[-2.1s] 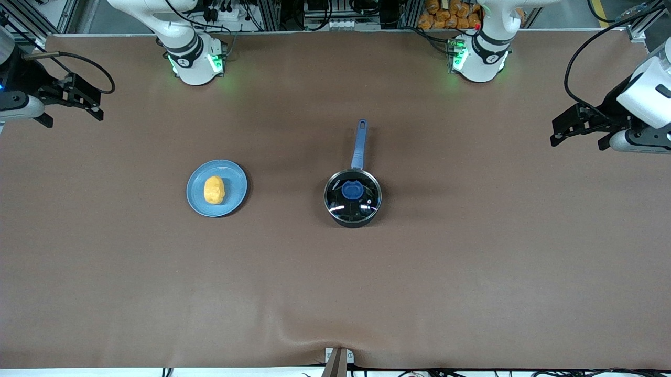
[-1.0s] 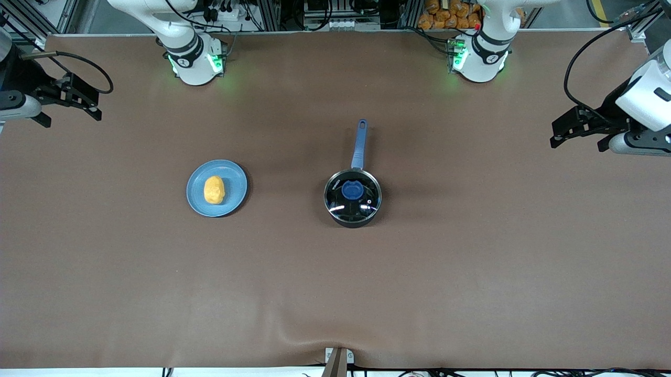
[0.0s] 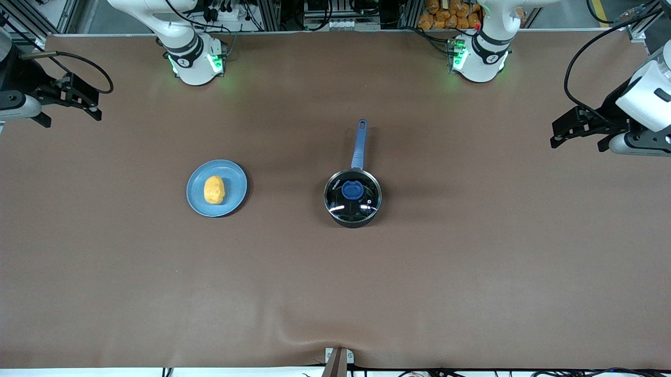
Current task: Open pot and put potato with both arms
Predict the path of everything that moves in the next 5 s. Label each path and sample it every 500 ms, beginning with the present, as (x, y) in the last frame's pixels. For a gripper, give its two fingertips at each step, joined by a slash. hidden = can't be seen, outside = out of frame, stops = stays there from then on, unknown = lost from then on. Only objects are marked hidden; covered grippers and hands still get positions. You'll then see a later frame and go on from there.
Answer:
robot's left gripper: (554, 145)/(597, 148) (554, 145)/(597, 148) (554, 145)/(597, 148) (544, 145)/(587, 146) (447, 155)/(485, 153) (379, 177)/(412, 171) (359, 184)/(390, 177) (347, 183)/(376, 177) (343, 186)/(373, 179) (340, 188)/(369, 182) (340, 190)/(369, 184)

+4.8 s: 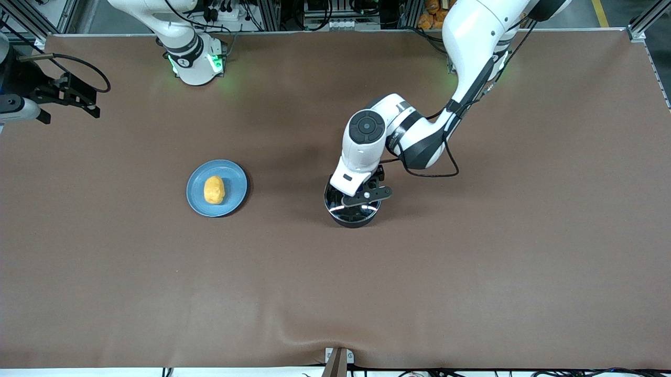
glass lid with blue knob: (352, 196) (352, 196) (353, 196) (362, 196) (404, 196) (445, 196) (482, 197) (484, 207) (486, 216) (486, 221) (481, 222)
robot's left gripper: (340, 190)/(369, 184) (339, 191)/(367, 185) (341, 192)/(365, 186) (343, 193)/(361, 188) (354, 201)/(373, 195) (412, 200)/(433, 195) (474, 191)/(494, 190) (485, 207)/(503, 207) (479, 215)/(496, 216) stops
robot's right gripper: (52, 120)/(97, 114) (52, 120)/(97, 114) (53, 119)/(98, 113) (53, 120)/(98, 115) (68, 138)/(110, 133) (88, 166)/(125, 161) (129, 182)/(161, 180) (168, 190)/(196, 189) (188, 188)/(215, 187) (198, 189)/(222, 188) (204, 191)/(220, 190)

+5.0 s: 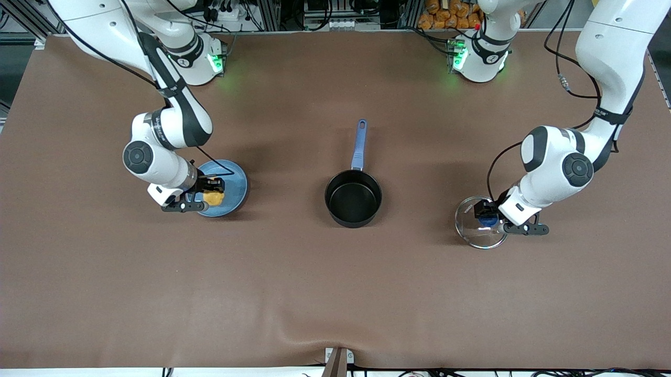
yellow potato: (213, 193) (233, 202) (304, 210) (345, 203) (353, 196) stops
robot's left gripper: (477, 216)/(499, 217) (510, 204)/(539, 204) (542, 164)/(581, 163) (559, 155)/(602, 154) (561, 155)/(604, 153) (558, 152)/(602, 151) (557, 150)/(601, 150) (563, 139)/(609, 139) (562, 143)/(606, 142) (554, 150)/(596, 150) (557, 152)/(599, 152)
robot's right gripper: (204, 191)/(220, 190) (218, 200)/(237, 198) (295, 208)/(314, 209) (334, 199)/(352, 200) (343, 191)/(361, 192) (346, 194)/(362, 195) (345, 194)/(364, 195) (340, 199)/(368, 200) (306, 205)/(340, 209) (204, 187)/(239, 201) (117, 162)/(152, 174)

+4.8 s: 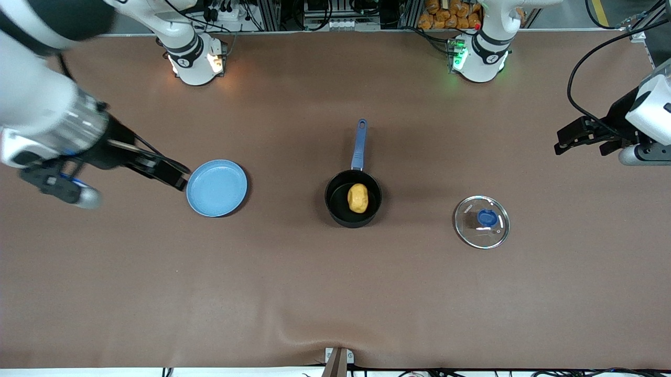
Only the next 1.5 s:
robot's right gripper: (148, 171)/(182, 185) (76, 152)/(120, 154) (45, 133)/(91, 131) (48, 125)/(94, 120)

